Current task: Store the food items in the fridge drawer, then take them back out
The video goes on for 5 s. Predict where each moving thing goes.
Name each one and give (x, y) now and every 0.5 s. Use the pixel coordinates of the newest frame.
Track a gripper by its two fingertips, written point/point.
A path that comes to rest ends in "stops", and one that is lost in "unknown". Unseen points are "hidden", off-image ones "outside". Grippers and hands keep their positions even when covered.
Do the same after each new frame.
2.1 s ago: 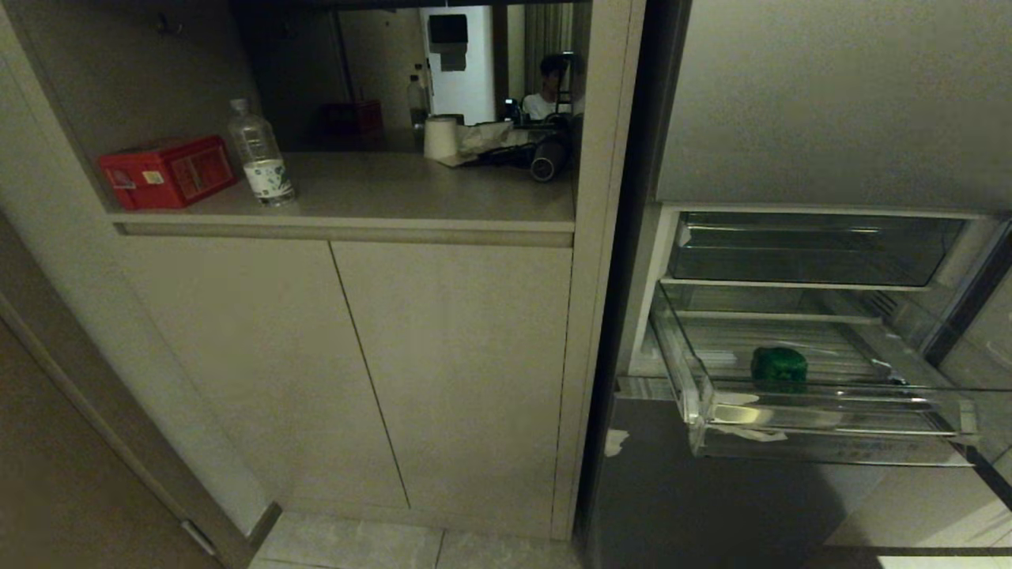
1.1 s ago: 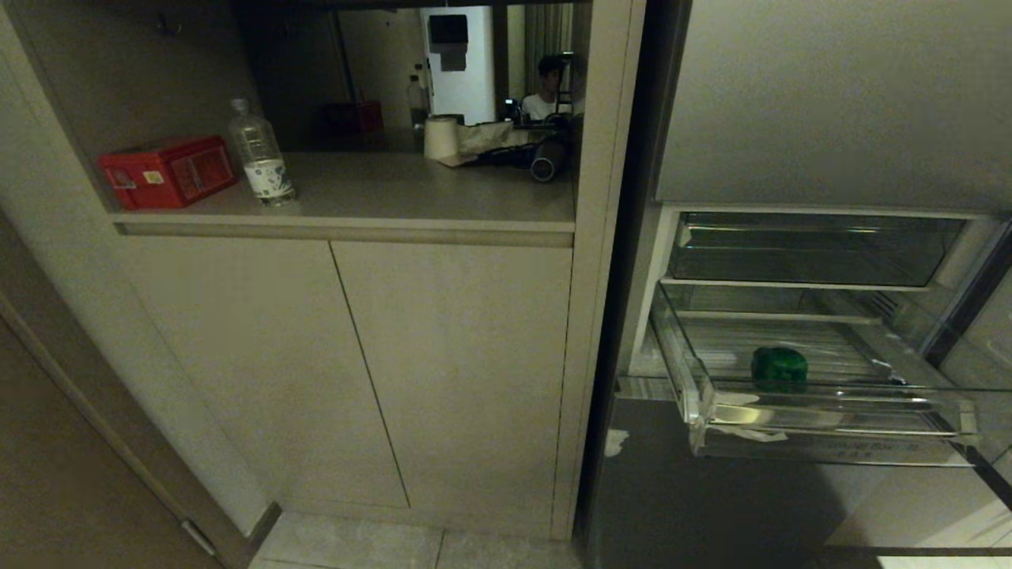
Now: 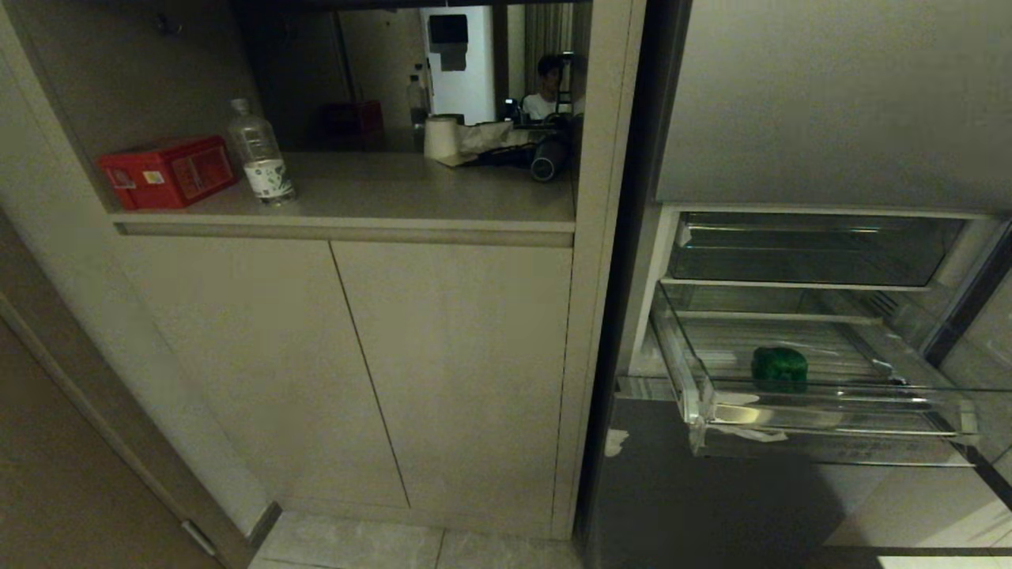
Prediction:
round orange food item: hidden hidden hidden hidden hidden (991, 296) (943, 312) (884, 315) (858, 370) (896, 407) (914, 403)
robot's right gripper: outside outside outside outside outside outside (899, 304)/(958, 316) (842, 293)/(892, 302) (815, 293)/(869, 305) (831, 314)/(867, 323) (903, 413)/(905, 413)

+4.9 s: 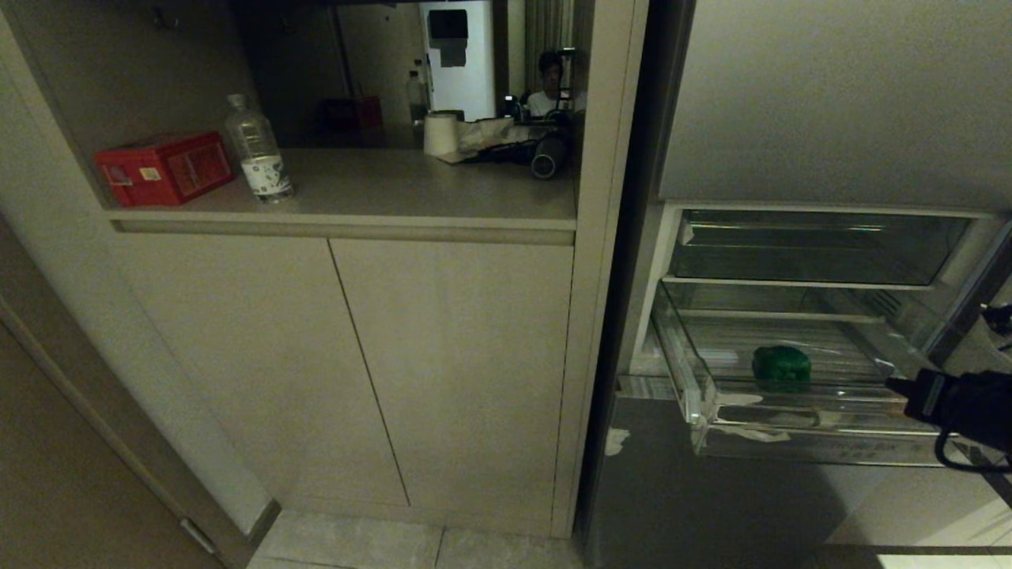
green bell pepper: (781, 368) (781, 368) (768, 352) (742, 315) (735, 305) (735, 305) (734, 304) (729, 301) stops
round orange food item: (916, 406) (910, 395) hidden hidden (848, 319) (848, 319) hidden hidden (837, 315) stops
clear plastic fridge drawer: (811, 379) (811, 379) (803, 359) (792, 330) (789, 324) stops
robot's right gripper: (888, 376)/(890, 376) (892, 443)/(894, 443) (818, 389)/(819, 389) (763, 342)/(764, 342) (767, 330)/(768, 331) (760, 319)/(761, 320) (749, 314)/(750, 314) (749, 304)/(750, 304) (769, 316)/(770, 316) (982, 301)/(984, 302) outside

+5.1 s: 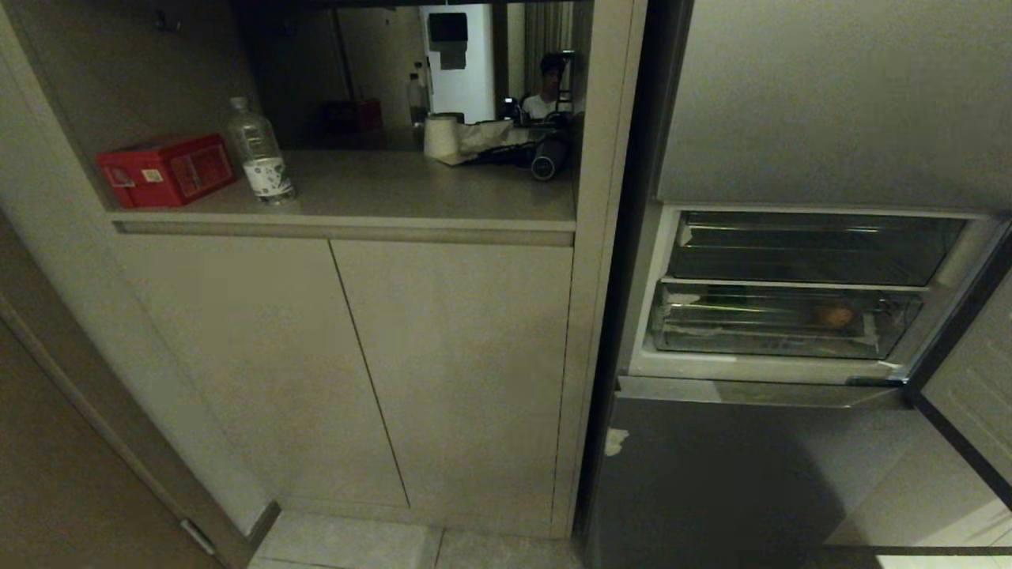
green bell pepper: (726, 299) (725, 299) (723, 299) (723, 299) (679, 293) (625, 287) (594, 283) stops
round orange food item: (837, 315) (835, 315) (830, 315) (830, 315) (781, 305) (719, 293) (683, 286) stops
clear plastic fridge drawer: (786, 319) (785, 319) (781, 319) (781, 319) (733, 312) (672, 303) (636, 297) stops
gray fridge door: (980, 371) (979, 371) (976, 371) (976, 371) (952, 362) (922, 351) (905, 345) stops

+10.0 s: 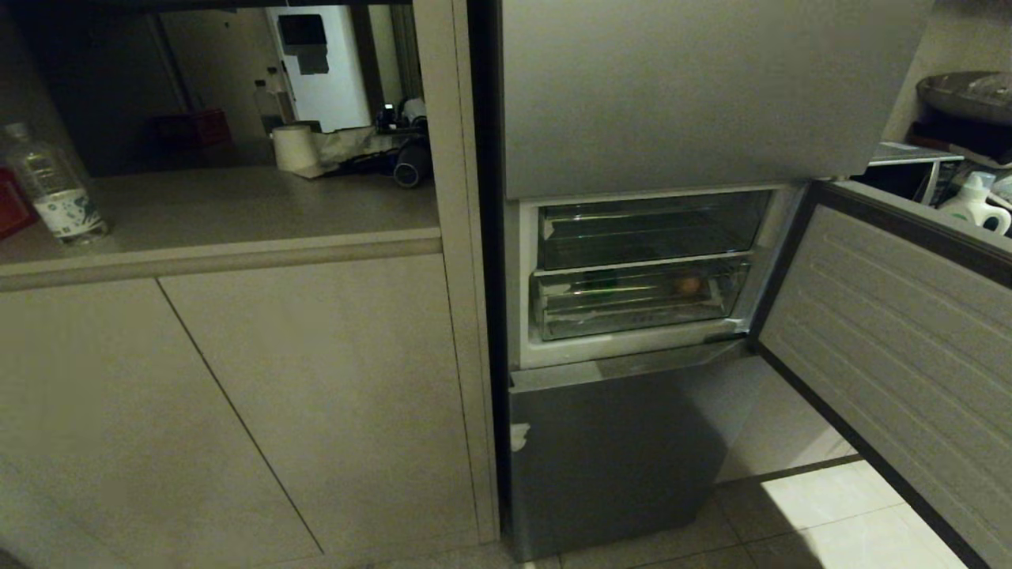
gray fridge door: (908, 348) (906, 354) (907, 349) (908, 348) (907, 352) (906, 356) (906, 356) (906, 357) (905, 360) (903, 366) (900, 371)

